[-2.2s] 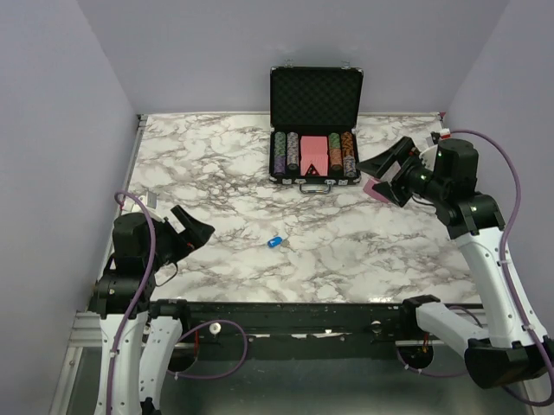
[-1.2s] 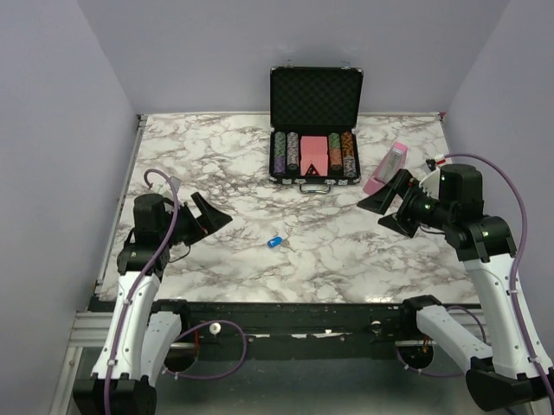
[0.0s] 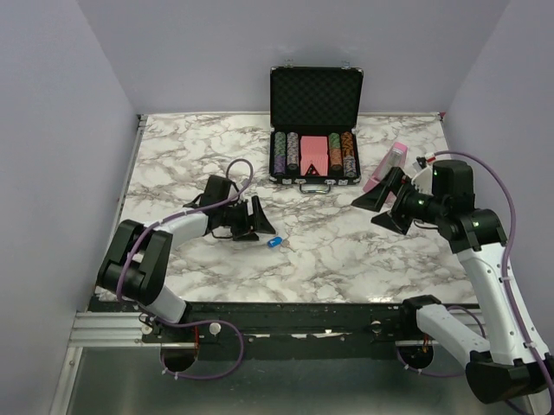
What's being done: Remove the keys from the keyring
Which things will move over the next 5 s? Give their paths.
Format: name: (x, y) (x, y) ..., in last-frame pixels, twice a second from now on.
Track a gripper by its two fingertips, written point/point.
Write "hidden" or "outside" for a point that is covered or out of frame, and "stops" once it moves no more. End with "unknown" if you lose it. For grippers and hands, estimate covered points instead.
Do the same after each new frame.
keyring with silver key and blue tag: (277, 242) (278, 243) (280, 244) (286, 236) (293, 226) (293, 216) (292, 206) (291, 198) (290, 193) stops
robot's left gripper: (260, 237)/(275, 231) (271, 241)/(282, 236) (278, 243)/(285, 240) (286, 239)/(286, 239) (293, 226)/(293, 226) (294, 213)/(294, 213) (292, 209)/(292, 209) (291, 200)/(291, 200) (289, 195)/(289, 195) stops
robot's right gripper: (354, 202)/(372, 218) (352, 202)/(369, 218) (351, 201)/(369, 215) (351, 202)/(370, 215) (349, 194)/(362, 206) (347, 178)/(353, 192) (345, 158)/(347, 180) (311, 165)/(316, 188) (302, 168)/(308, 192) (287, 176)/(293, 197) (284, 179)/(288, 192)

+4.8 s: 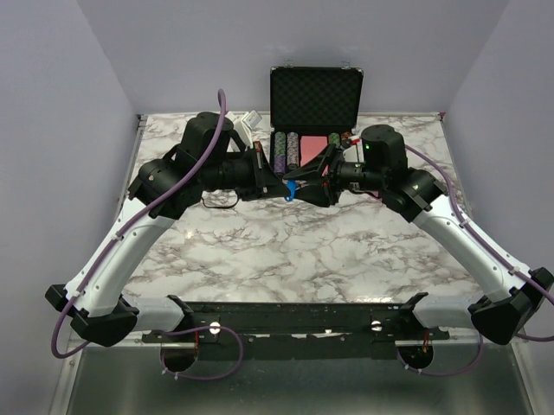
keyring with silver key and blue tag: (290, 191) (290, 191) (287, 188) (287, 185) (289, 170) (296, 166) (298, 164) stops
robot's left gripper: (290, 192)/(290, 192) (290, 193)/(290, 193) (286, 190)/(286, 190) (286, 188)/(286, 188) (289, 172)/(289, 172) (294, 168)/(294, 168) (295, 165)/(295, 165) stops
robot's right gripper: (285, 178)/(290, 194) (284, 178)/(288, 191) (280, 178)/(285, 193) (278, 173)/(287, 194) (292, 157)/(303, 163) (305, 162)/(313, 149) (304, 175)/(306, 154) (296, 173)/(297, 154) (296, 170)/(295, 157) (298, 167)/(296, 162) (294, 165)/(294, 163)

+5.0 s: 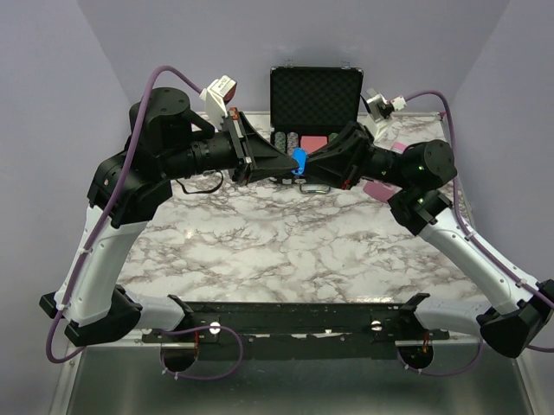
keyring with silver key and blue tag: (300, 161) (301, 167) (302, 186) (296, 216) (302, 214) (312, 214) (308, 209) (297, 204) (295, 202) (292, 204) (290, 205)
robot's left gripper: (297, 163)/(297, 163) (299, 166)/(299, 166) (278, 189)/(282, 182) (263, 202)/(269, 196) (270, 189)/(275, 190) (279, 186)/(281, 194) (282, 181)/(285, 188) (260, 176)/(267, 180) (272, 169)/(276, 173) (274, 173)/(277, 177) (276, 177)/(279, 181)
robot's right gripper: (294, 165)/(294, 163) (297, 170)/(297, 170) (299, 188)/(299, 188) (296, 222)/(296, 222) (304, 216)/(304, 216) (312, 214)/(312, 214) (302, 208)/(302, 208) (296, 204)/(296, 204) (291, 200)/(291, 200) (290, 204)/(290, 204) (289, 205)/(289, 205)

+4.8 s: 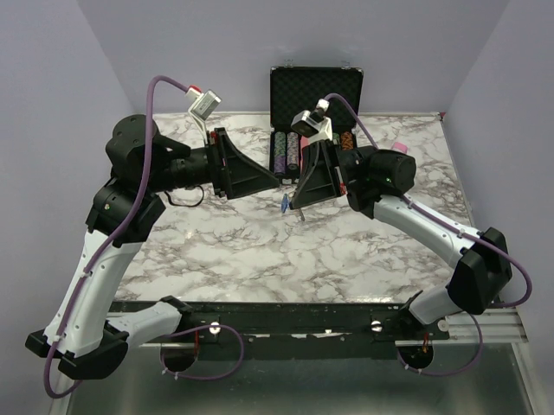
keyring with silver key and blue tag: (291, 206) (289, 205) (286, 203) (281, 203) (277, 205) (271, 193) (268, 169) (269, 164) (270, 162) stops
robot's left gripper: (275, 176)/(279, 181) (276, 180)/(279, 183) (277, 183)/(279, 186) (278, 189)/(279, 190) (280, 191)/(280, 191) (280, 183)/(280, 183) (274, 157)/(274, 157) (269, 146)/(269, 146) (265, 144)/(265, 144) stops
robot's right gripper: (290, 205)/(290, 205) (286, 204)/(286, 204) (282, 203)/(282, 203) (279, 201)/(279, 201) (279, 202)/(279, 202) (280, 199)/(273, 201) (269, 170)/(265, 172) (271, 151)/(267, 155) (280, 143)/(267, 146) (280, 142)/(270, 142) (272, 142)/(267, 142)

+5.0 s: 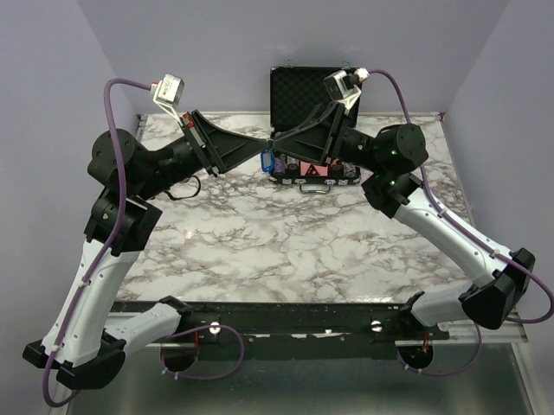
keyring with silver key and blue tag: (271, 158) (270, 159) (271, 166) (275, 190) (275, 202) (274, 202) (275, 201) (275, 198) (275, 193) (270, 184) (256, 173)
robot's left gripper: (267, 141)/(267, 141) (266, 139)/(266, 139) (256, 138)/(261, 138) (252, 166)/(258, 173) (259, 184)/(262, 188) (262, 185)/(264, 188) (263, 186)/(265, 188) (265, 187)/(266, 189) (267, 189)/(267, 189) (261, 174)/(261, 174) (246, 162)/(246, 162)
robot's right gripper: (272, 142)/(267, 142) (268, 143)/(268, 143) (267, 148)/(267, 148) (268, 181)/(268, 181) (266, 192)/(266, 192) (266, 191)/(266, 191) (266, 192)/(266, 192) (266, 192)/(266, 192) (267, 191)/(267, 191) (261, 176)/(261, 176) (248, 163)/(248, 163)

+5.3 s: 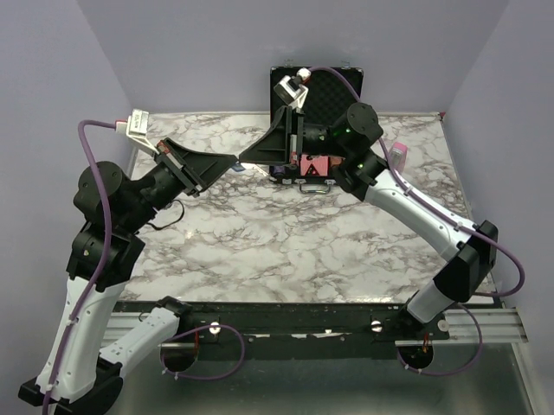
keyring with silver key and blue tag: (247, 169) (235, 167) (242, 183) (256, 194) (261, 196) (261, 196) (255, 202) (255, 202) (254, 201) (251, 199) (247, 191)
robot's left gripper: (236, 156)/(236, 156) (221, 154)/(221, 153) (224, 153)/(234, 160) (245, 175)/(249, 182) (245, 181)/(249, 187) (250, 187)/(253, 191) (255, 190)/(255, 191) (255, 190)/(255, 190) (255, 187)/(255, 187) (252, 184)/(252, 184) (249, 179)/(249, 179)
robot's right gripper: (238, 158)/(238, 158) (228, 156)/(228, 156) (233, 174)/(233, 174) (248, 185)/(248, 185) (252, 185)/(252, 185) (252, 187)/(252, 187) (253, 188)/(253, 188) (255, 189)/(254, 189) stops

